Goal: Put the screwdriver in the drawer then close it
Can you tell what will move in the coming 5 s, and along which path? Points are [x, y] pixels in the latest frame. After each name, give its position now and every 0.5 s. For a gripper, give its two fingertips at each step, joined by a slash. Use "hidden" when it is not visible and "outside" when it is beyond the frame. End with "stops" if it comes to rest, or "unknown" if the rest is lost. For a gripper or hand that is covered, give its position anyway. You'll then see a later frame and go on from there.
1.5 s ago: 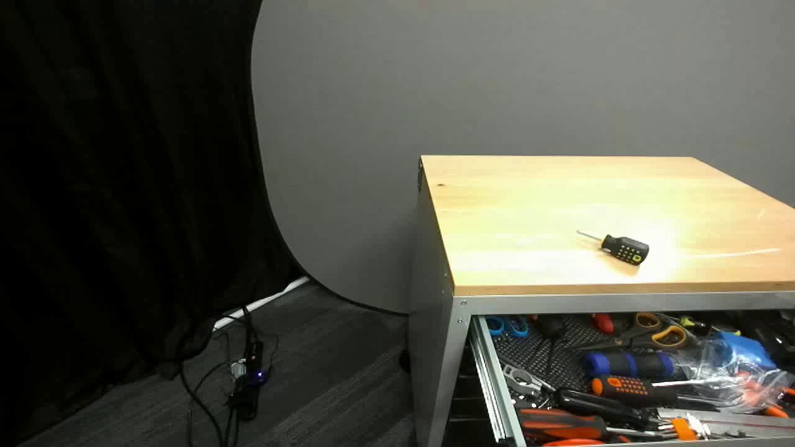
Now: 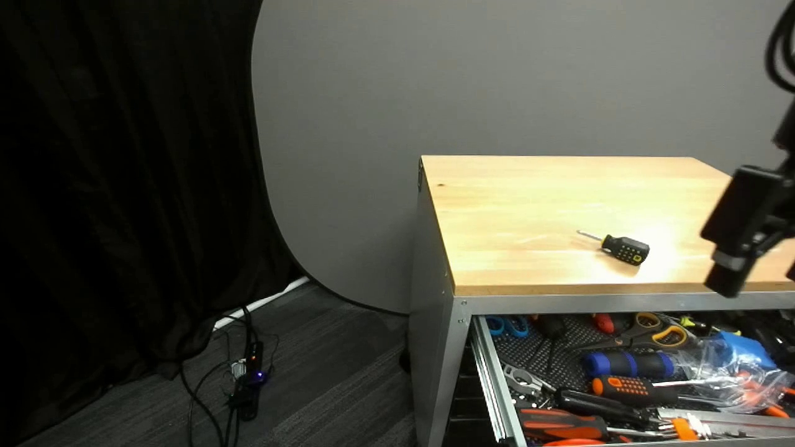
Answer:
black and yellow stubby screwdriver: [620, 248] [621, 248] [623, 248] [622, 249] [617, 249] [617, 255] [622, 307] [599, 384] [590, 409] stops
gripper: outside/[733, 295] [690, 242]/[631, 249] [662, 224]/[608, 229] [645, 241]/[595, 247] [618, 249]/[595, 251] [618, 251]/[600, 253] [622, 296]/[602, 298] [612, 382]/[588, 388] [636, 408]/[581, 425] outside outside

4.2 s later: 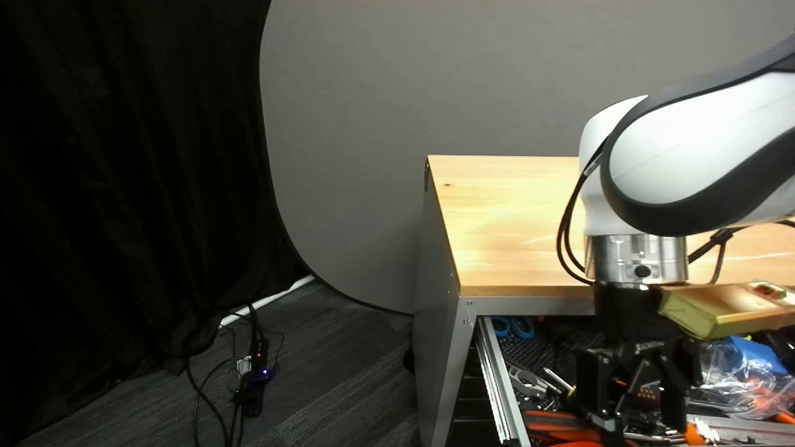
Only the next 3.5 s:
black and yellow stubby screwdriver: [591, 407] [591, 407] [590, 405] [576, 381] hidden hidden hidden hidden
metal tool drawer: [670, 392] [670, 392] [669, 391] [666, 378] [662, 358] [659, 337] stops
gripper: [672, 428]/outside outside outside outside [587, 407]/[581, 406] [552, 346]/[547, 345] [547, 349]/[529, 348] [612, 306]/[555, 316]

